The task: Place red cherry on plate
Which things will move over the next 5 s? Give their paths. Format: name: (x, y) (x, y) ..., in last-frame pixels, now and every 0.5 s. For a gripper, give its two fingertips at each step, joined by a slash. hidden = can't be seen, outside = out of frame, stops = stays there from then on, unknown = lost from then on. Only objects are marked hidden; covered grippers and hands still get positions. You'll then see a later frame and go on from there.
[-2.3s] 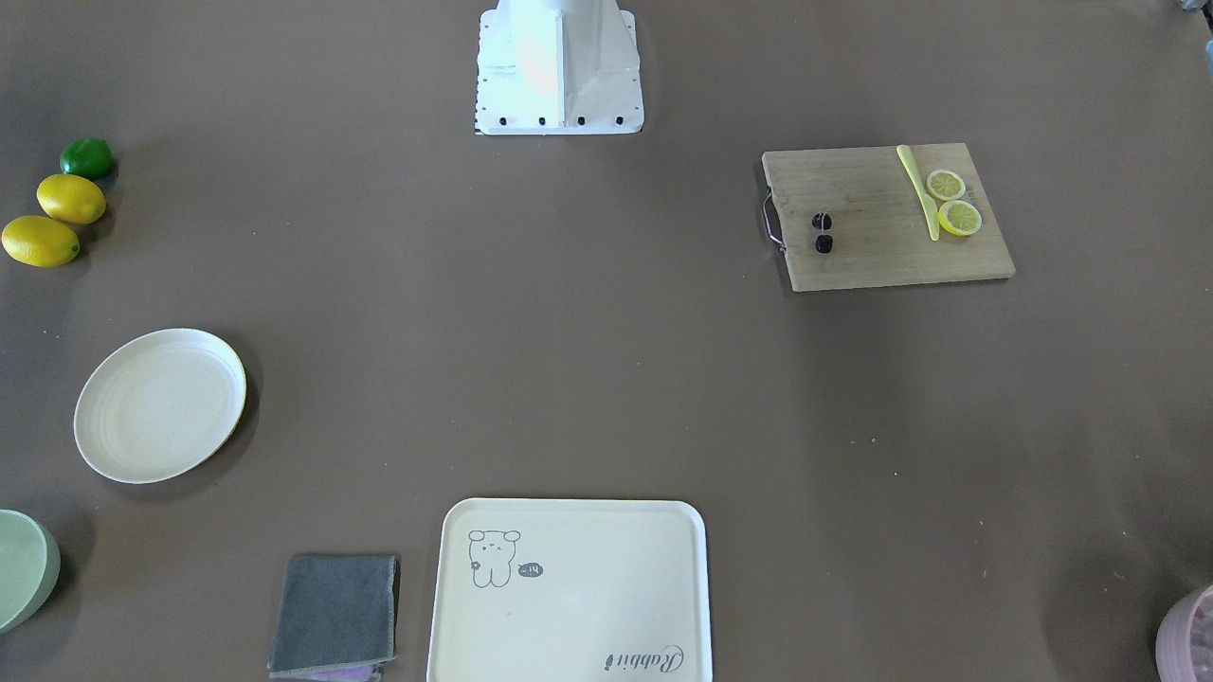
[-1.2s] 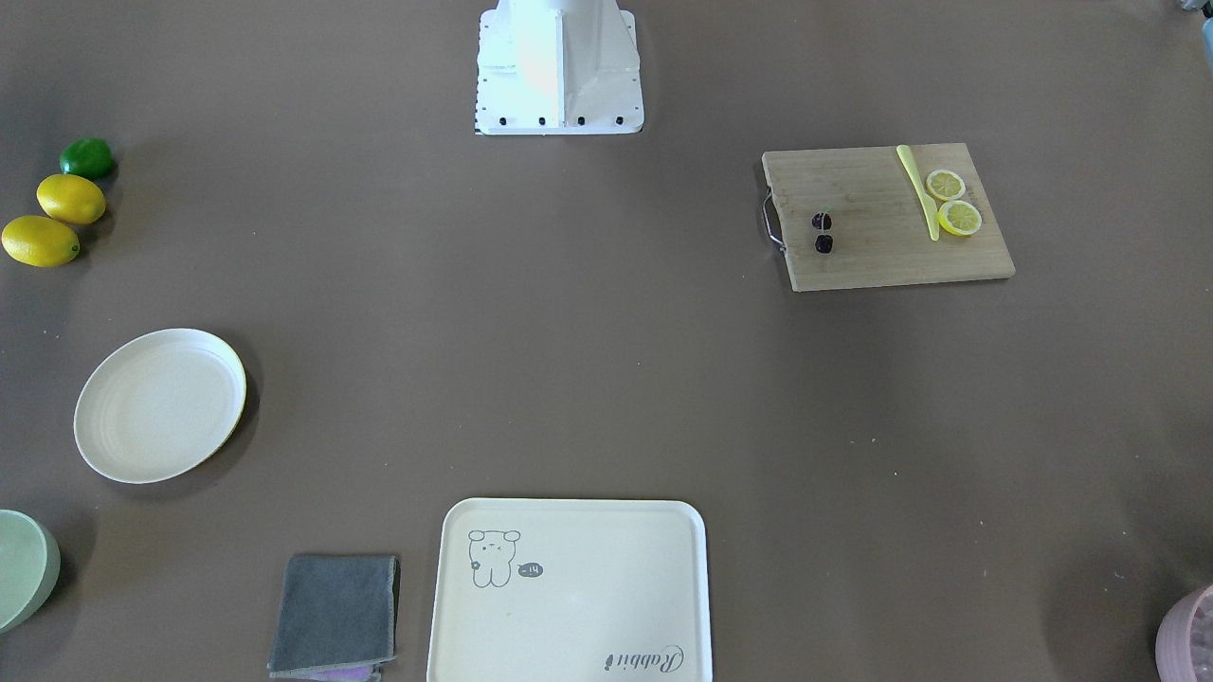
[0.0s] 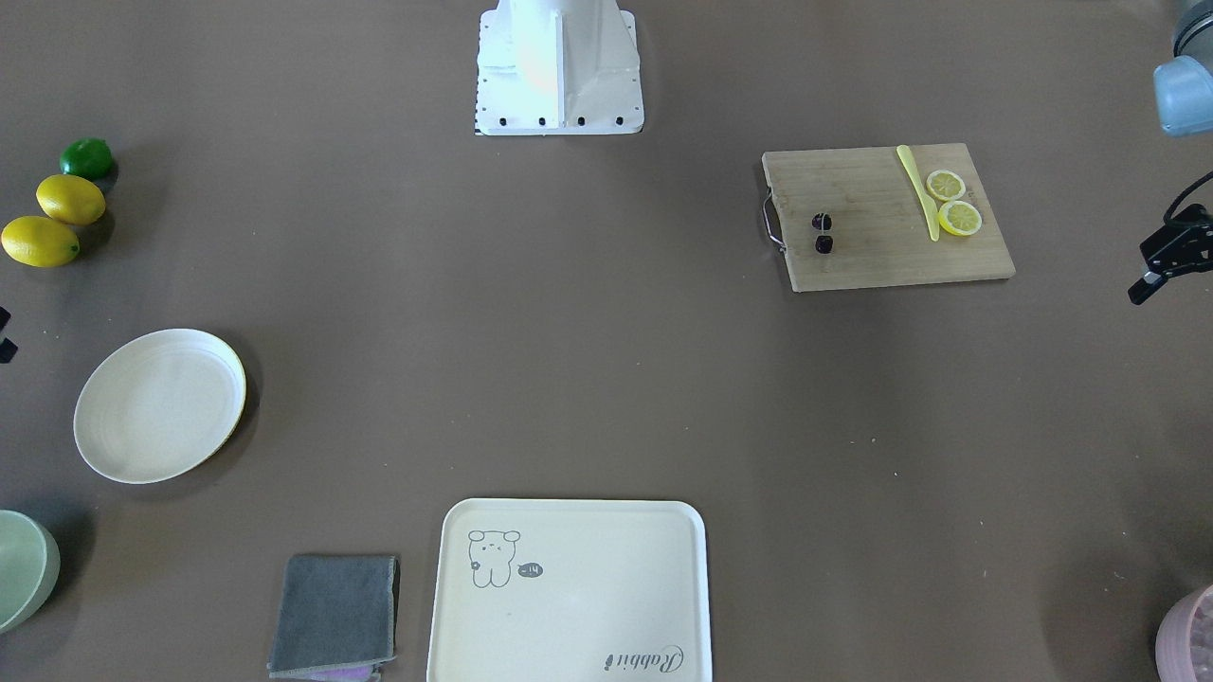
round white plate: (161, 405) (163, 405) (164, 405) (207, 402) (288, 395) (410, 366) (539, 334) (580, 324) stops
robot's left gripper: outside/(1137, 299) (1207, 329)/(1127, 300) (1207, 327)/(1127, 298) (1207, 327)/(1128, 298) (1207, 327)/(1127, 299) (1204, 327)/(1126, 299) (1188, 328)/(1111, 300) (1091, 316)/(1025, 290) (955, 248)/(899, 228) (874, 224)/(827, 211) (836, 225)/(807, 217)
robot's right gripper: (10, 356)/outside (111, 400)/(58, 403) (116, 397)/(78, 397) (112, 399)/(110, 399) (203, 389)/(200, 389) (399, 360)/(396, 360) (507, 310)/(504, 309) (512, 311)/(483, 311) (369, 358)/(298, 357) (155, 373)/(74, 379) (82, 370)/outside

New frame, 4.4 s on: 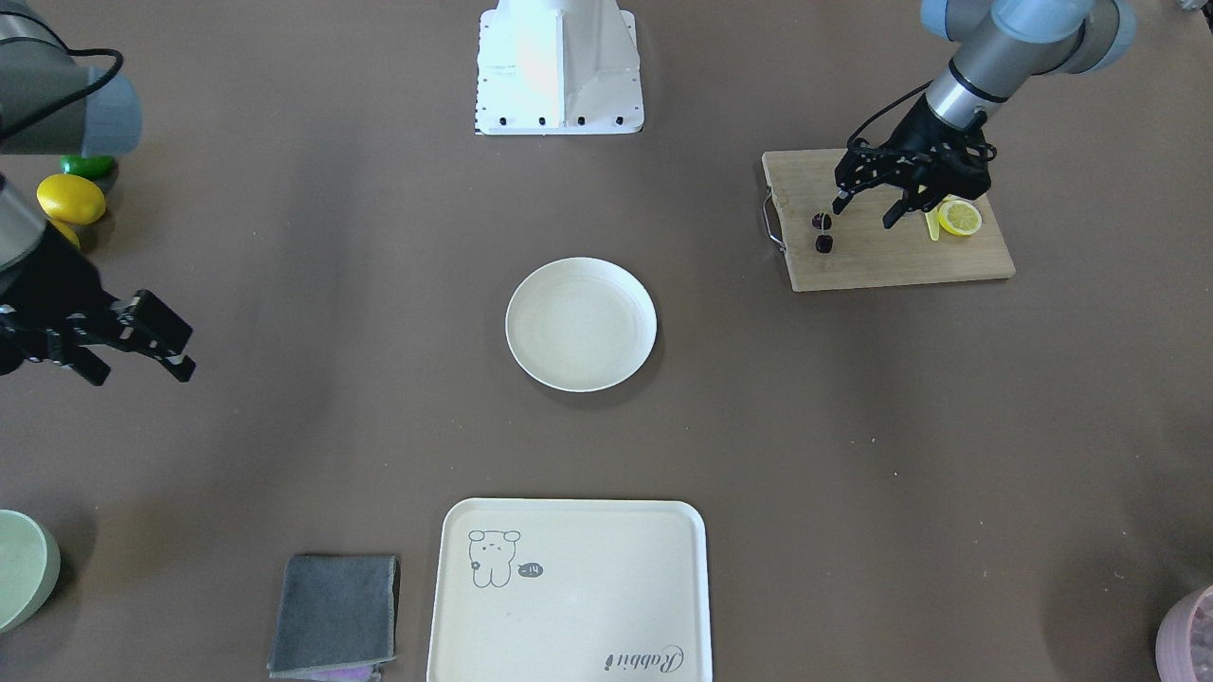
pair of dark red cherries: (823, 233) (823, 233) (823, 233) (823, 233) (745, 261) (665, 289) (615, 315) (594, 339) (586, 349) stops
robot's left gripper: (888, 225)/(838, 211) (838, 225)/(807, 216) (835, 222)/(817, 218) (829, 220)/(828, 219) (797, 222)/(795, 222) (669, 260)/(667, 260) (606, 316)/(604, 316) (598, 328)/(580, 327) (669, 319)/(601, 313) (961, 313)/(871, 303) outside/(1171, 258)
robot's right gripper: (192, 374)/(112, 379) (86, 370)/(1, 379) (79, 370)/outside (78, 371)/outside (58, 368)/outside outside outside outside outside outside outside

